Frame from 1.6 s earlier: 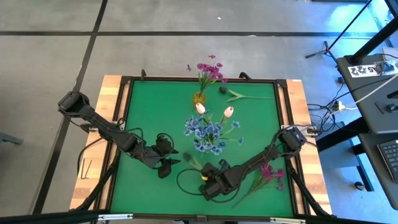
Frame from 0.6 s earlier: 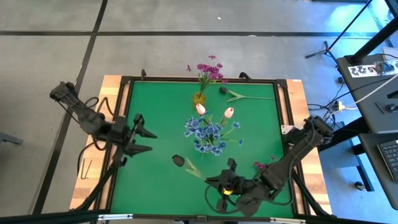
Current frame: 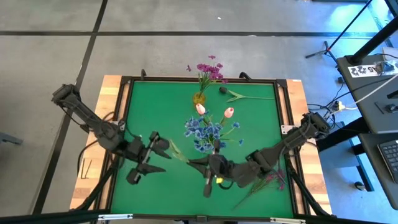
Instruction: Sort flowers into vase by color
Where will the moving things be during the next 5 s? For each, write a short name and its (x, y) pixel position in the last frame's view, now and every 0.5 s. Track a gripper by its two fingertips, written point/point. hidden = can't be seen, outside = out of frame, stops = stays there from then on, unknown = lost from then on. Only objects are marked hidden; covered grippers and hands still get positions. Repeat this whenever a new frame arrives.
black tulip: (179, 156) (175, 149) (170, 142) (169, 139) (168, 137) (165, 126) (163, 113) (135, 89) (160, 73) (178, 58) (194, 64)
robot's left gripper: (170, 159)/(165, 171) (181, 158)/(177, 169) (181, 156)/(177, 168) (184, 149)/(181, 160) (184, 149)/(182, 157) (183, 152)/(183, 152) (175, 139)/(175, 139) (155, 104)/(155, 104) (169, 85)/(169, 85) (184, 74)/(184, 74) (197, 80)/(197, 80)
robot's right gripper: (187, 161)/(187, 160) (183, 156)/(183, 156) (176, 149)/(176, 149) (175, 150)/(175, 150) (174, 146)/(174, 146) (174, 146)/(174, 146) (185, 162)/(186, 150) (209, 160)/(214, 145) (217, 143)/(222, 131) (232, 119)/(238, 110) (237, 118)/(238, 107)

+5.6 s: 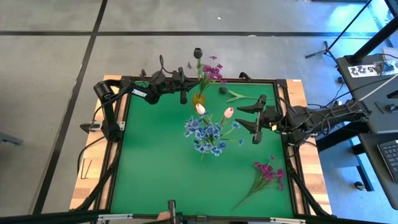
robot's left gripper: (200, 83)/(200, 83) (202, 88)/(202, 88) (199, 90)/(199, 94) (186, 86)/(188, 93) (176, 89)/(177, 97) (172, 96)/(173, 104) (174, 101)/(174, 109) (174, 108)/(174, 116) (175, 113)/(174, 121) stops
robot's right gripper: (235, 119)/(237, 109) (235, 120)/(237, 109) (234, 121)/(236, 112) (234, 122)/(236, 113) (236, 118)/(239, 110) (252, 92)/(259, 87) (255, 93)/(263, 89) (248, 102)/(253, 97) (247, 101)/(252, 96) (249, 100)/(254, 96) (251, 103)/(253, 102)

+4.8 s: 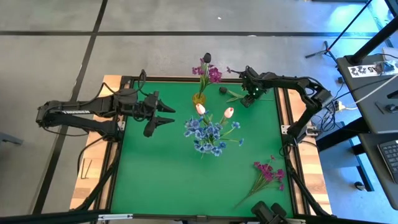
black tulip: (240, 96) (243, 97) (247, 78) (258, 58) (244, 53) (212, 60) (184, 72) (181, 75) (181, 74) (181, 75) (177, 71)
robot's left gripper: (175, 113)/(174, 121) (175, 113)/(174, 121) (175, 113)/(174, 121) (176, 108)/(175, 117) (174, 97)/(172, 106) (180, 88)/(179, 97) (188, 88)/(187, 97) (188, 86)/(188, 93) (185, 85)/(186, 91) (188, 90)/(188, 90) (184, 86)/(184, 86)
robot's right gripper: (249, 102)/(253, 98) (251, 105)/(251, 104) (250, 92)/(250, 92) (256, 78)/(256, 78) (248, 77)/(248, 77) (204, 88)/(204, 88) (186, 95)/(186, 95) (185, 98)/(185, 98) (185, 98)/(185, 98) (185, 98)/(185, 98) (194, 102)/(193, 92)

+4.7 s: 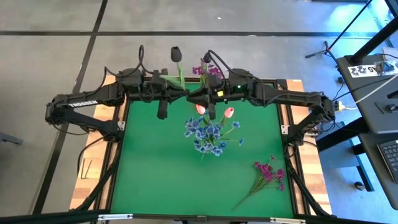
black tulip: (181, 76) (174, 69) (169, 64) (177, 68) (188, 74) (193, 78) (190, 81) (186, 83) stops
robot's left gripper: (188, 91)/(188, 91) (181, 83)/(181, 83) (179, 72)/(179, 72) (184, 77)/(184, 77) (194, 82)/(194, 82) (198, 87)/(198, 88) (194, 88)/(195, 91) (189, 89)/(191, 96) (176, 90)/(178, 98) (162, 90)/(166, 97) (165, 101)/(167, 110)
robot's right gripper: (186, 102)/(186, 99) (202, 99)/(201, 87) (227, 93)/(229, 84) (237, 96)/(239, 89) (235, 98)/(238, 91) (235, 99)/(237, 92) (234, 99)/(236, 92) (237, 98)/(239, 91) (241, 105)/(243, 100) (252, 128)/(254, 124) (258, 163)/(260, 157)

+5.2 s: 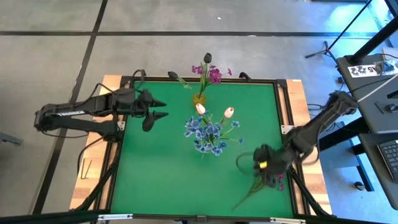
purple flower bunch: (262, 180) (263, 180) (264, 180) (269, 180) (259, 176) (242, 169) (240, 157) (240, 124) (235, 97) (220, 77) (218, 78)
robot's left gripper: (166, 106)/(168, 114) (168, 111)/(170, 120) (171, 113)/(172, 122) (171, 116)/(172, 125) (172, 128)/(171, 136) (167, 145)/(161, 154) (168, 129)/(163, 139) (165, 119)/(162, 129) (167, 92)/(167, 101) (179, 98)/(178, 105) (191, 96)/(190, 102)
robot's right gripper: (254, 175)/(255, 168) (251, 197)/(250, 188) (255, 195)/(254, 186) (255, 186)/(255, 184) (242, 176)/(242, 174) (225, 176)/(225, 175) (224, 169)/(224, 167) (230, 136)/(230, 134) (212, 96)/(212, 95) (201, 88)/(200, 88) (199, 90)/(198, 89)

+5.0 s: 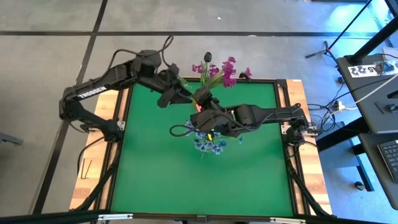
purple flower bunch: (218, 78) (218, 78) (218, 76) (218, 74) (212, 65) (187, 39) (176, 50) (177, 60) (187, 68) (205, 76) (225, 83)
robot's left gripper: (191, 96)/(190, 102) (191, 99)/(190, 103) (190, 100)/(190, 100) (191, 98)/(191, 99) (187, 84)/(187, 84) (165, 65)/(165, 65) (161, 78)/(161, 79) (164, 85)/(164, 86) (175, 94)/(175, 95) (197, 100)/(197, 101) (208, 105)/(208, 105)
robot's right gripper: (199, 90)/(198, 89) (199, 90)/(198, 89) (199, 90)/(198, 89) (200, 92)/(199, 89) (203, 98)/(203, 89) (213, 106)/(216, 94) (210, 114)/(211, 107) (209, 117)/(210, 111) (213, 102)/(214, 97) (212, 102)/(213, 93) (205, 101)/(206, 92)

